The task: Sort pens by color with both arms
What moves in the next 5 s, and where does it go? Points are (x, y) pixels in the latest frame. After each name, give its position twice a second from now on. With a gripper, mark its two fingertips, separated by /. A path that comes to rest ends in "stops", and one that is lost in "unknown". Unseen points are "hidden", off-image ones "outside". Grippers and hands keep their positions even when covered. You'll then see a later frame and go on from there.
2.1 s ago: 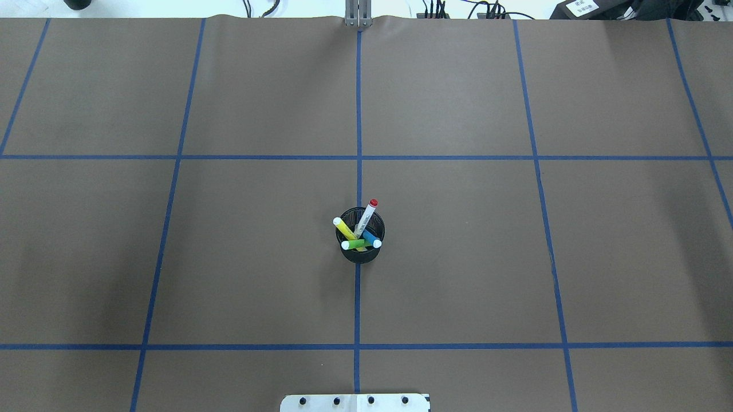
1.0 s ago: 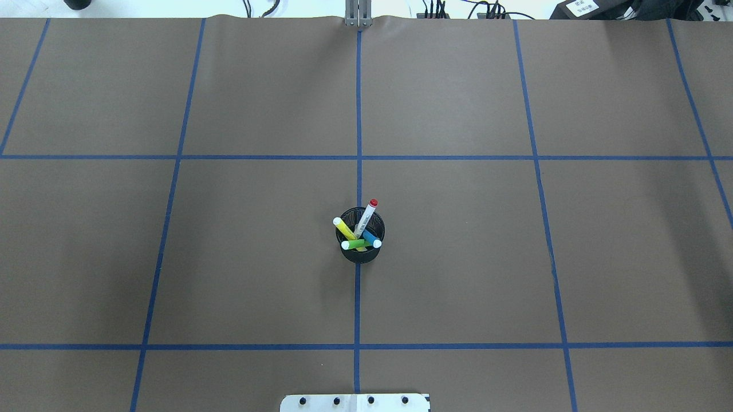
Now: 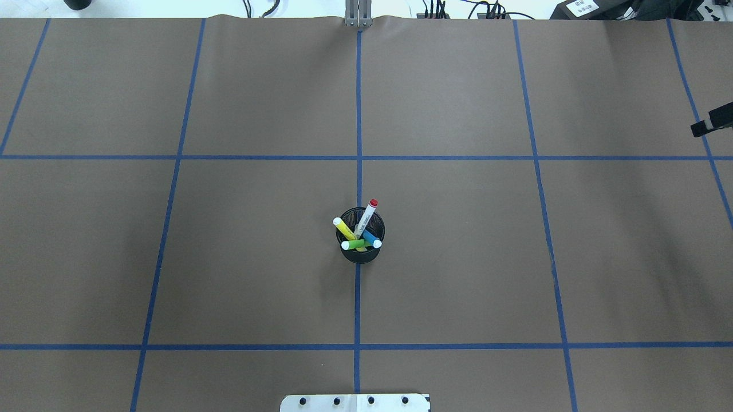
robot's left gripper: outside outside outside/(43, 112) (49, 126)/(95, 125) (56, 128)/(102, 127) stops
robot's right gripper: (692, 132)/(729, 128) (606, 136)/(648, 142) (510, 163)/(554, 178) (435, 205)/(482, 221) (384, 236)/(430, 250) (369, 242)/(403, 252) (356, 238)/(386, 246) (366, 237)/(389, 244) (366, 237)/(385, 242) stops

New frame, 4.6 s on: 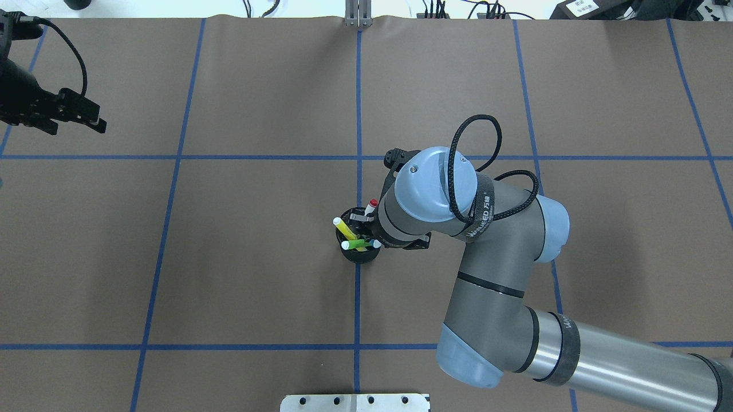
blue pen: (366, 236) (365, 235) (366, 231) (376, 215) hidden hidden hidden (436, 101) stops
robot's left gripper: (57, 130)/(103, 129) (57, 131)/(102, 130) (57, 131)/(102, 130) (57, 131)/(102, 130) (58, 130)/(103, 129) (58, 129)/(104, 129) (58, 129)/(104, 129) (58, 131)/(103, 130) (59, 130)/(104, 130) (61, 130)/(106, 129) (88, 130)/(134, 126)
robot's right gripper: (368, 237)/(385, 242) (367, 237)/(380, 241) (371, 236)/(380, 238) (382, 221)/(392, 224) (404, 175)/(415, 179) (423, 136)/(433, 138) (423, 114)/(431, 115) (433, 104)/(441, 105) (435, 105)/(444, 106) (418, 103)/(455, 108) (421, 98)/(460, 105)

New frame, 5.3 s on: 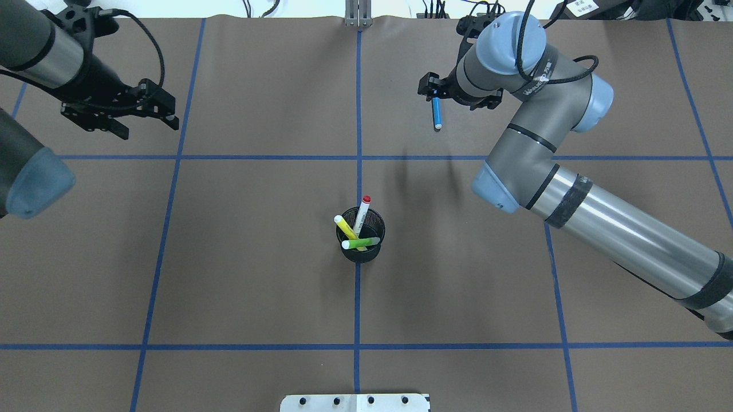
robot's left gripper: (132, 135)/(179, 127) (214, 158)/(265, 147) (277, 178)/(329, 168) (335, 185)/(382, 177) (345, 195)/(386, 190) (352, 197)/(375, 195) (352, 199)/(372, 197) (356, 200)/(369, 199) (363, 198)/(372, 197) (367, 184)/(376, 183) (361, 156)/(372, 155)
robot's right gripper: (430, 97)/(470, 105) (451, 100)/(492, 109) (480, 106)/(520, 114) stops

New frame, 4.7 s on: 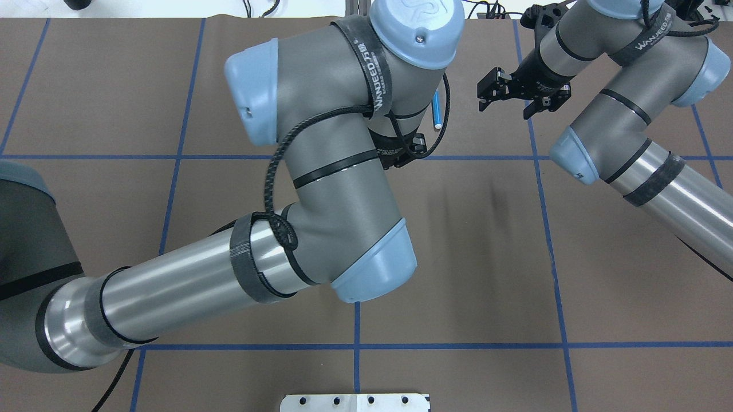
white marker with red cap: hidden (374, 154) (382, 127) (390, 94) (396, 71) hidden hidden hidden hidden hidden hidden
robot's left gripper: (365, 173)/(375, 172) (366, 138)/(377, 137) (383, 88)/(393, 85) (386, 50)/(395, 47) (387, 32)/(395, 28) (383, 40)/(391, 37) (387, 50)/(394, 47) (398, 59)/(405, 57) (397, 63)/(410, 58) (388, 68)/(429, 55) (399, 60)/(443, 51)
robot's right gripper: (481, 108)/(522, 115) (484, 105)/(525, 112) (492, 101)/(533, 108) (514, 103)/(554, 108) (533, 102)/(573, 107) (536, 104)/(576, 110) (536, 106)/(576, 111) (536, 107)/(575, 112) (534, 108)/(574, 113) stops

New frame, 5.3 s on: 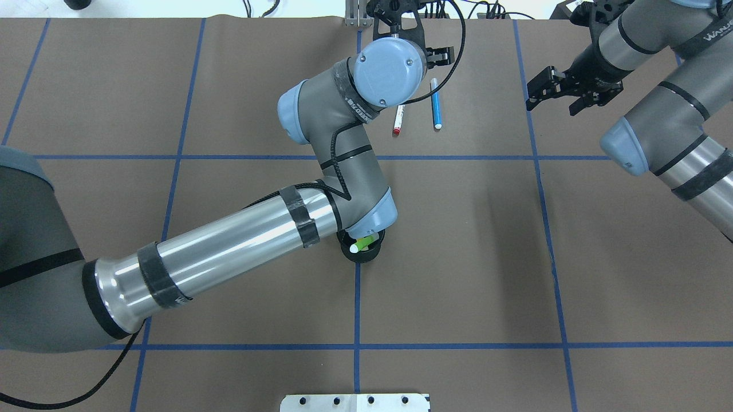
robot's left gripper: (389, 62)/(434, 56) (339, 86)/(387, 86) (271, 129)/(321, 137) (216, 137)/(263, 150) (202, 132)/(249, 145) (189, 123)/(235, 132) (180, 116)/(225, 125) stops
robot's right gripper: (528, 107)/(568, 112) (524, 102)/(564, 107) (483, 109)/(525, 120) (413, 142)/(462, 156) (351, 182)/(401, 195) (315, 204)/(357, 215) (331, 218)/(356, 224) (342, 230)/(365, 234) (345, 242)/(366, 244) (346, 247)/(364, 249) (351, 248)/(359, 249)

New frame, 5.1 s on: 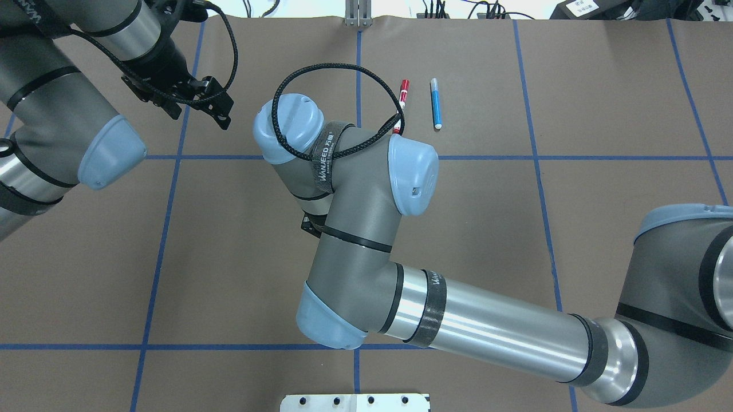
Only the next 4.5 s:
green pen: hidden hidden (357, 167) hidden hidden (371, 89) (370, 95) hidden hidden (368, 100)
robot's left gripper: (181, 116)/(226, 125) (181, 116)/(226, 125) (182, 116)/(227, 125) (182, 116)/(227, 125) (183, 115)/(228, 124) (184, 115)/(229, 124) (184, 115)/(229, 124) (184, 115)/(229, 125) (187, 116)/(234, 122) (220, 134)/(270, 131)
robot's right gripper: (350, 248)/(359, 248) (355, 230)/(365, 231) (361, 176)/(371, 177) (351, 122)/(361, 123) (354, 94)/(363, 95) (365, 94)/(373, 94) (363, 98)/(371, 98) (347, 97)/(373, 98) (342, 89)/(383, 94) (376, 89)/(420, 92)

